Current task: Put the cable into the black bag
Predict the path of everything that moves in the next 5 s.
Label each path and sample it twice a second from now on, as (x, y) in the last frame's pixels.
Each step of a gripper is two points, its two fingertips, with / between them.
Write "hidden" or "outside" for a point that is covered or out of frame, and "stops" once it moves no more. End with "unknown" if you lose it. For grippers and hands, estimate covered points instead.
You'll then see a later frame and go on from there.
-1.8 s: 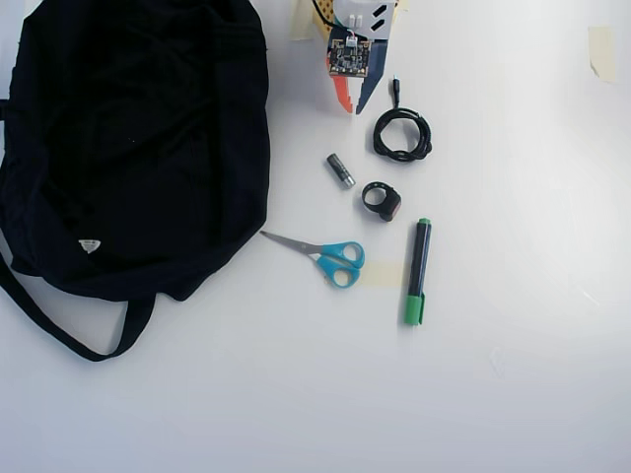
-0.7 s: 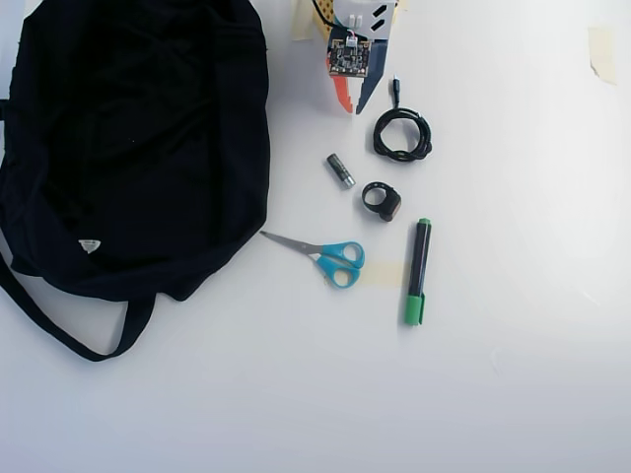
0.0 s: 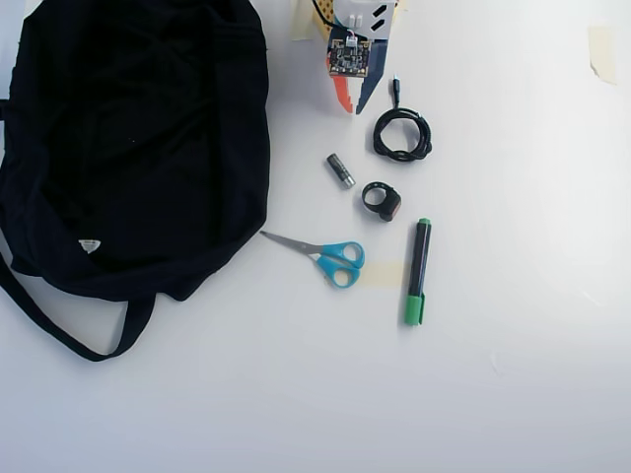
gripper: (357, 117)/(357, 117) (359, 129)/(359, 129) (381, 155)/(381, 155) (404, 188)/(404, 188) (403, 272)/(402, 272) (366, 280)/(365, 280) (427, 214)/(427, 214) (428, 144)/(428, 145) (417, 138)/(414, 142) (411, 152)/(396, 169) (402, 152)/(387, 168)

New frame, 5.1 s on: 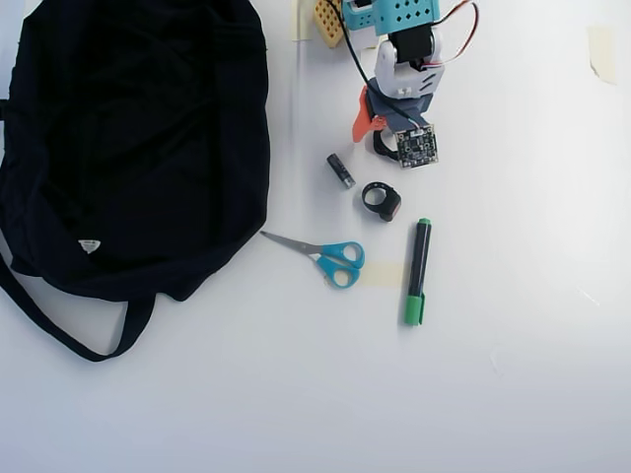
coiled black cable: (402, 130) (410, 124) (420, 122) (419, 131) (377, 141) (282, 124) (187, 108) (131, 97) (132, 92) stops
gripper: (400, 151)/(385, 167) (399, 149)/(398, 150) (405, 158)/(404, 159) (405, 162)/(404, 163) (355, 176)/(354, 177) (286, 165)/(284, 165) (122, 94)/(120, 93) (116, 87)/(78, 55) (340, 135)/(340, 135) (392, 117)/(391, 117) (372, 116)/(372, 116)

